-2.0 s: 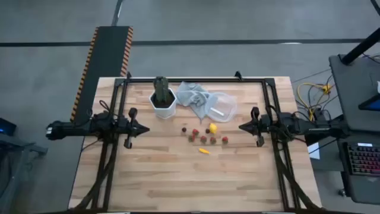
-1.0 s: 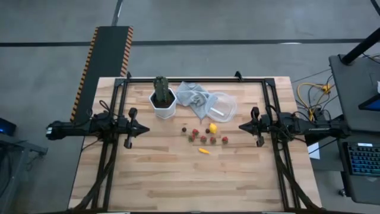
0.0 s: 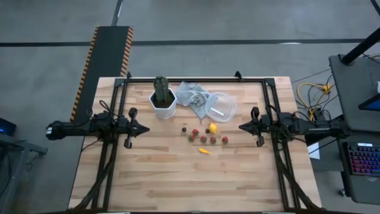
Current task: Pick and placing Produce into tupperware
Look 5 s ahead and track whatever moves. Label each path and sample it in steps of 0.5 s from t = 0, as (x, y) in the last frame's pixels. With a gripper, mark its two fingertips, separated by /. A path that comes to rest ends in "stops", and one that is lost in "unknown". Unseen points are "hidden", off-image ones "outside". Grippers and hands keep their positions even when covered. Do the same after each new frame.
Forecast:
robot's right gripper: (239, 127)/(239, 127) (239, 127)/(239, 127) (239, 127)/(239, 127) (239, 127)/(239, 127) (239, 124)/(239, 123) (237, 132)/(235, 124) (229, 134)/(228, 128) (226, 140)/(224, 134) (227, 148)/(224, 144) (225, 147)/(223, 143) (224, 145)/(222, 142)

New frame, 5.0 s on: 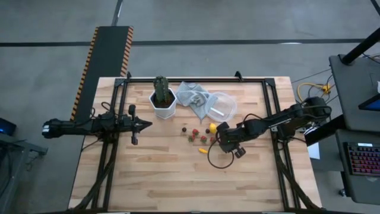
robot's right gripper: (224, 145)/(222, 142) (224, 145)/(222, 142) (224, 145)/(222, 142) (224, 145)/(222, 142) (224, 145)/(223, 143) (224, 145)/(223, 143) (225, 144)/(224, 143) (225, 142)/(222, 138) (227, 140)/(223, 135) (227, 139)/(223, 132) (228, 139)/(224, 132)

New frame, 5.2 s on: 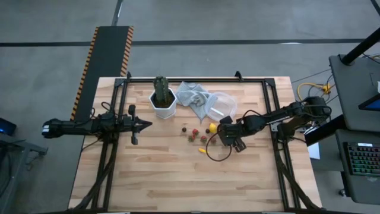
red strawberry: hidden hidden hidden hidden hidden hidden (213, 134) (212, 130) (211, 125) (210, 120) (212, 105)
robot's right gripper: (228, 140)/(224, 133) (228, 141)/(225, 134) (227, 140)/(223, 133) (226, 139)/(224, 134) (226, 137)/(224, 133) (223, 139)/(221, 135) (216, 134)/(215, 130) (212, 126)/(211, 121) (211, 127)/(210, 121) (210, 123)/(209, 117) (211, 107)/(211, 101)

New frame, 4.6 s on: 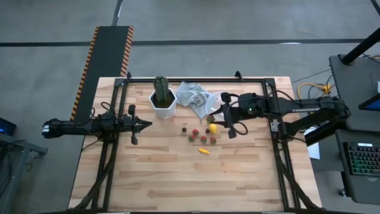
red strawberry: (210, 119) (212, 101) (216, 87) (221, 78) (222, 79) (220, 86) (219, 94) hidden hidden hidden (218, 101)
robot's right gripper: (210, 121)/(209, 115) (211, 103)/(211, 98) (216, 90)/(216, 85) (220, 81)/(221, 77) (221, 82)/(222, 77) (219, 88)/(219, 84) (218, 97)/(219, 93) (218, 103)/(218, 99) stops

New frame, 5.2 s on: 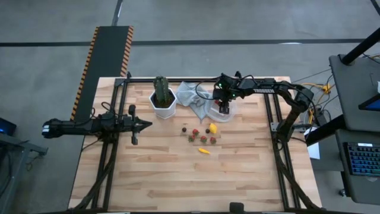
robot's right gripper: (217, 104)/(218, 99) (217, 103)/(218, 98) (217, 92)/(218, 87) (227, 99)/(227, 94) (234, 110)/(233, 104) (225, 122)/(223, 114) (222, 131)/(219, 121) (216, 138)/(213, 129) (212, 149)/(209, 141) (204, 154)/(202, 146) (203, 154)/(202, 146)

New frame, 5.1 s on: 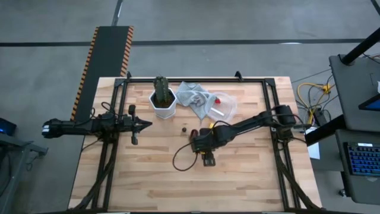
small yellow pepper: (204, 151) hidden hidden hidden hidden hidden hidden hidden hidden hidden (198, 143)
robot's right gripper: (203, 155)/(202, 147) (204, 156)/(204, 148) (205, 155)/(204, 147) (206, 155)/(206, 147) (206, 155)/(206, 148) (206, 156)/(205, 148) (206, 153)/(206, 150) (207, 152)/(207, 152) (207, 152)/(207, 152) (203, 151)/(203, 151) (200, 141)/(200, 141)

